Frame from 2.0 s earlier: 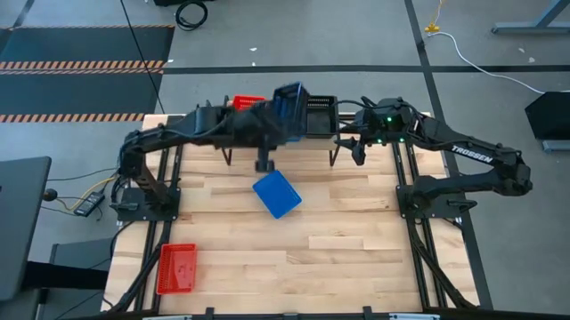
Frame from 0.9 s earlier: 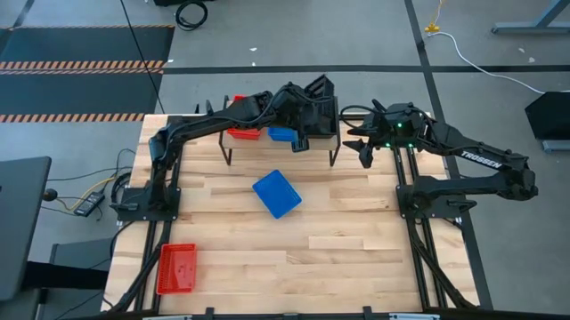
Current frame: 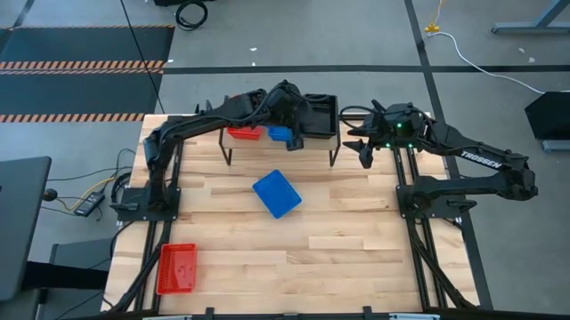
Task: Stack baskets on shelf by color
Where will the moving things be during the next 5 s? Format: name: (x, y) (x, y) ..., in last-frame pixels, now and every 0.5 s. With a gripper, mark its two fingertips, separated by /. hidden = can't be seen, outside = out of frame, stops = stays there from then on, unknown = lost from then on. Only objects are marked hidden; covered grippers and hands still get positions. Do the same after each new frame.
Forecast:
blue basket: (277, 194) (277, 194) (277, 194) (277, 194) (277, 191) (277, 177) (279, 153) (280, 131) (284, 116) (286, 105) (284, 109)
robot's left gripper: (310, 118)/(311, 126) (291, 164)/(293, 172) (284, 190)/(289, 201) (283, 203)/(290, 215) (284, 209)/(285, 211) (281, 201)/(281, 201) (281, 178)/(281, 178) (276, 147)/(276, 148) (282, 123)/(282, 124) (287, 127)/(287, 127) (279, 127)/(279, 129)
robot's right gripper: (342, 144)/(346, 134) (342, 146)/(346, 136) (343, 153)/(346, 143) (354, 153)/(358, 143) (356, 150)/(359, 140) (355, 150)/(359, 140) (355, 148)/(359, 137) (353, 142)/(357, 131) (356, 124)/(362, 112) (356, 116)/(363, 105) (355, 115)/(363, 105)

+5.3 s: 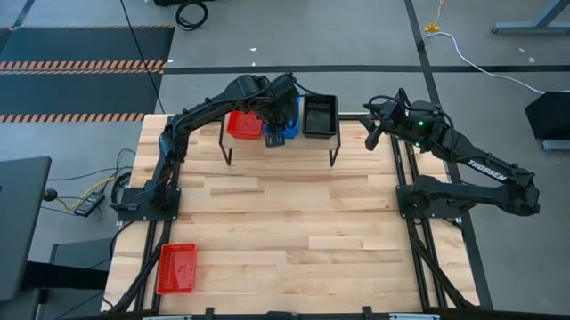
red basket: (176, 268) (176, 268) (176, 268) (176, 268) (176, 268) (176, 268) (176, 268) (176, 268) (177, 268) (177, 268) (185, 253)
robot's left gripper: (283, 124)/(283, 128) (286, 130)/(286, 135) (287, 133)/(288, 138) (288, 131)/(288, 136) (273, 142)/(274, 149) (277, 187)/(277, 194) (243, 211)/(244, 218) (204, 255)/(206, 263) (185, 279)/(190, 287) (174, 286)/(178, 299) (193, 276)/(193, 277)
robot's right gripper: (355, 115)/(363, 105) (355, 115)/(362, 104) (355, 115)/(362, 104) (355, 115)/(363, 104) (355, 115)/(362, 104) (353, 118)/(360, 108) (352, 129)/(357, 119) (350, 135)/(355, 125) (346, 148)/(350, 139) (343, 158)/(346, 149) (341, 155)/(344, 145)

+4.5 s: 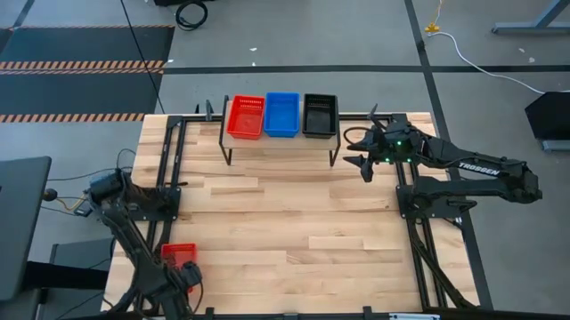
red basket: (177, 268) (185, 253) (219, 215) (235, 165) (241, 136) (244, 110) (246, 103) (246, 106) (245, 109) stops
robot's left gripper: (174, 286)/(178, 299) (193, 276)/(193, 277) (223, 237)/(223, 238) (241, 190)/(241, 190) (238, 148)/(238, 148) (243, 124)/(243, 125) (245, 125)/(245, 125) (247, 121)/(247, 127) (249, 131)/(248, 136) (243, 91)/(244, 96) (246, 70)/(248, 74)
robot's right gripper: (343, 158)/(346, 149) (341, 155)/(344, 145) (341, 155)/(344, 145) (341, 155)/(344, 145) (341, 155)/(344, 144) (342, 144)/(346, 133) stops

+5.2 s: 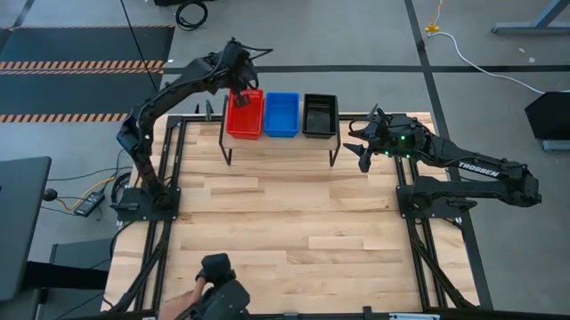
robot's left gripper: (243, 78)/(245, 82) (243, 82)/(244, 86) (250, 101)/(251, 104) (246, 95)/(246, 96) (236, 149)/(236, 149) (234, 164)/(234, 164) (227, 141)/(227, 142) (226, 132)/(228, 134) (235, 121)/(237, 123) (245, 114)/(246, 116) (246, 108)/(248, 110)
robot's right gripper: (343, 144)/(347, 133) (343, 144)/(347, 133) (343, 139)/(348, 128) (347, 144)/(349, 132) (342, 152)/(344, 143) (341, 156)/(343, 147) (337, 140)/(342, 130) (293, 129)/(296, 117) (276, 127)/(278, 115) (282, 120)/(284, 108) (285, 130)/(285, 118)

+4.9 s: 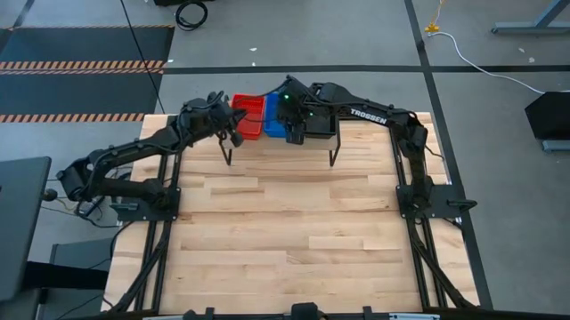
robot's left gripper: (247, 110)/(248, 112) (239, 103)/(241, 106) (243, 102)/(245, 105) (244, 107)/(246, 110) (241, 120)/(243, 123) (238, 114)/(240, 121) (237, 127)/(238, 138) (237, 127)/(238, 136) (238, 130)/(240, 136) (241, 137)/(241, 142) (235, 135)/(236, 139)
robot's right gripper: (284, 127)/(285, 116) (288, 134)/(288, 123) (285, 132)/(285, 120) (287, 127)/(287, 116) (287, 109)/(288, 96) (295, 115)/(295, 102) (300, 117)/(301, 104) (301, 118)/(302, 106) (303, 120)/(303, 107) stops

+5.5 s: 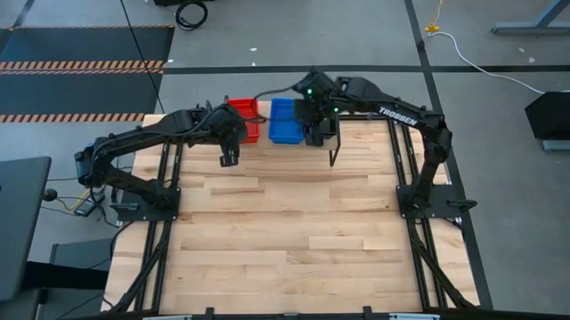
robot's left gripper: (240, 135)/(241, 139) (241, 133)/(242, 138) (239, 135)/(239, 139) (238, 136)/(238, 140) (238, 136)/(238, 140) (238, 136)/(238, 140) (238, 136)/(238, 140) (238, 136)/(238, 140) (239, 140)/(239, 144) (223, 139)/(223, 140) (212, 152)/(212, 152)
robot's right gripper: (297, 130)/(297, 118) (286, 142)/(285, 128) (283, 142)/(282, 130) (281, 140)/(280, 134) (279, 141)/(279, 138) (277, 140)/(277, 138) (276, 138)/(276, 136) (276, 140)/(276, 134) (290, 134)/(290, 124) (320, 140)/(322, 132) (346, 153)/(348, 146)

